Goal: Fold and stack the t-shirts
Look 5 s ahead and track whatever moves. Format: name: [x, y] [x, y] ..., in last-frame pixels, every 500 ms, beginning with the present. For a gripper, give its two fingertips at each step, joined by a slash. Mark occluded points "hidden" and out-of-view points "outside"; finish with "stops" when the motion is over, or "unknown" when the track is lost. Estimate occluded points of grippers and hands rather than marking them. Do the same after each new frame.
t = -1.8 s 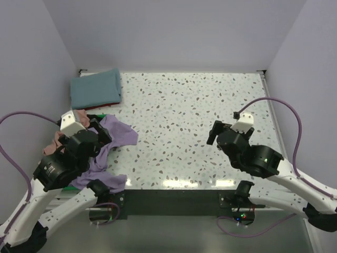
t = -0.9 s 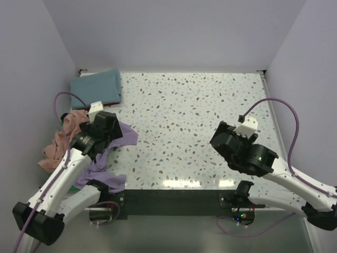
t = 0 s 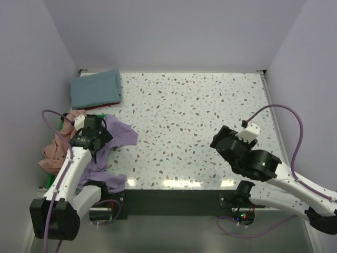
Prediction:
purple t-shirt: [103, 153] [102, 153] [95, 130] [154, 73] [163, 108] [168, 134] [168, 134] [168, 134] [168, 134] [168, 133] [178, 127]
robot's left gripper: [91, 151]/[106, 139] [93, 139]/[93, 139] [82, 98]/[83, 98] [134, 50]/[135, 50] [131, 137]/[146, 131] [134, 151]/[150, 149] [141, 153]/[157, 152] [146, 148]/[161, 147] [151, 145]/[160, 145] [154, 141]/[154, 141] [152, 121]/[152, 121]
robot's right gripper: [215, 136]/[233, 144] [214, 137]/[232, 144] [201, 132]/[221, 137] [202, 124]/[222, 129] [204, 128]/[224, 132] [202, 131]/[219, 136] [203, 127]/[215, 130] [204, 122]/[212, 125] [208, 122]/[213, 124] [211, 122]/[211, 122] [237, 111]/[237, 111]

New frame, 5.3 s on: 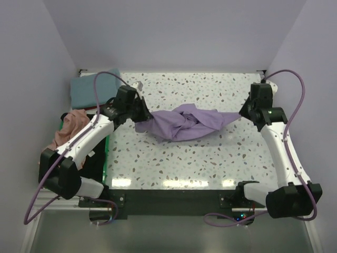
purple t-shirt: [184, 124] [183, 127] [186, 129] [189, 130] [189, 130] [189, 130] [189, 130] [190, 121] [190, 104] [189, 105] [185, 112]
robot's left gripper: [152, 117]/[152, 117] [138, 114]/[148, 109] [139, 132]/[149, 130] [138, 151]/[146, 150] [142, 151]/[149, 150] [145, 147]/[148, 147] [147, 145]/[147, 145] [130, 88]/[130, 88] [101, 69]/[101, 69] [69, 41]/[69, 41] [112, 54]/[112, 54]
robot's right gripper: [245, 111]/[245, 111] [247, 110]/[247, 110] [239, 114]/[239, 114] [236, 118]/[236, 118] [237, 120]/[237, 120] [237, 120]/[237, 120] [237, 121]/[237, 121] [246, 90]/[246, 90] [277, 68]/[277, 68] [325, 61]/[325, 61] [268, 54]/[268, 54]

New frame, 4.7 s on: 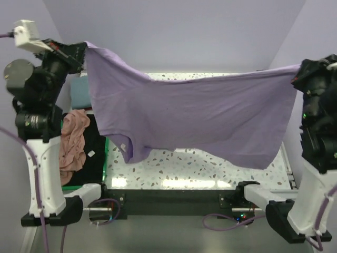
purple t-shirt: [187, 113] [183, 111] [176, 96] [175, 106] [189, 116] [194, 86] [188, 104] [187, 132] [174, 149] stops
robot's left gripper: [86, 42]/[86, 42] [118, 36]/[118, 36] [73, 4]/[73, 4] [50, 11]/[50, 11] [118, 40]/[118, 40] [97, 22]/[97, 22] [53, 14]/[53, 14] [132, 25]/[133, 26] [146, 84]/[158, 83] [129, 108]/[144, 105] [125, 136]/[140, 133]
robot's right gripper: [306, 58]/[306, 58] [259, 53]/[259, 53] [324, 32]/[324, 32] outside [293, 58]/[293, 58] [329, 51]/[329, 51] outside [277, 46]/[277, 46] [246, 76]/[265, 83] [233, 101]/[252, 106] [215, 122]/[231, 126]

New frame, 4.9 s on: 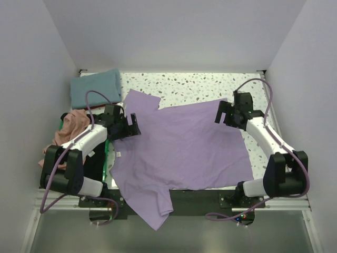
purple t-shirt: [175, 150] [174, 148] [175, 136] [176, 130] [178, 126] [179, 124] [179, 123] [182, 117] [185, 112] stops
robot's left gripper: [124, 137]/[140, 133] [127, 130]/[142, 127] [131, 114]/[146, 112] [141, 100]/[155, 99] [141, 97]/[156, 97] [134, 122]/[149, 120] [134, 121]/[149, 120] [138, 111]/[153, 110] [145, 103]/[159, 104] [126, 107]/[143, 106] [121, 146]/[130, 145]
robot's right gripper: [216, 121]/[233, 125] [212, 127]/[227, 131] [216, 119]/[231, 123] [223, 113]/[239, 118] [224, 106]/[240, 111] [215, 126]/[231, 130] [214, 128]/[230, 133] [217, 123]/[232, 128] [222, 117]/[237, 123] [225, 110]/[241, 117] [224, 119]/[240, 125]

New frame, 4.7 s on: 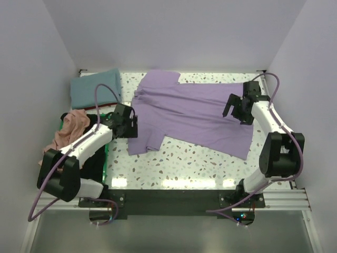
robot's left gripper: [121, 135]/[135, 134] [123, 149]/[131, 148] [126, 152]/[132, 151] [131, 150]/[131, 150] [128, 141]/[128, 141] [118, 138]/[118, 138] [114, 136]/[114, 136] [115, 132]/[115, 132] [113, 130]/[113, 130] stops
robot's right gripper: [224, 116]/[240, 123] [225, 118]/[241, 125] [225, 119]/[242, 126] [226, 122]/[242, 128] [224, 136]/[240, 142] [222, 142]/[237, 148] [215, 140]/[231, 145] [218, 133]/[234, 139] [234, 151]/[245, 158] [237, 158]/[245, 162] [236, 160]/[240, 162]

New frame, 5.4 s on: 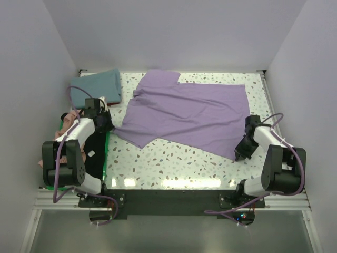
purple t-shirt: [183, 114] [183, 115] [183, 119] [183, 123] [183, 123] [182, 117] [182, 113] stops
robot's left gripper: [114, 128]/[114, 128] [115, 125]/[115, 125] [115, 135]/[115, 135] [114, 149]/[114, 149] [119, 139]/[119, 139] [124, 117]/[124, 117] [125, 106]/[125, 106] [127, 101]/[127, 101] [133, 96]/[135, 95] [126, 106]/[139, 103] [121, 135]/[133, 132]
robot's right gripper: [237, 160]/[237, 160] [241, 156]/[241, 156] [244, 160]/[244, 160] [244, 163]/[244, 163] [240, 159]/[240, 159] [244, 148]/[244, 148] [247, 137]/[247, 137] [247, 136]/[247, 136] [247, 132]/[247, 132] [244, 126]/[254, 133] [246, 145]/[252, 150]

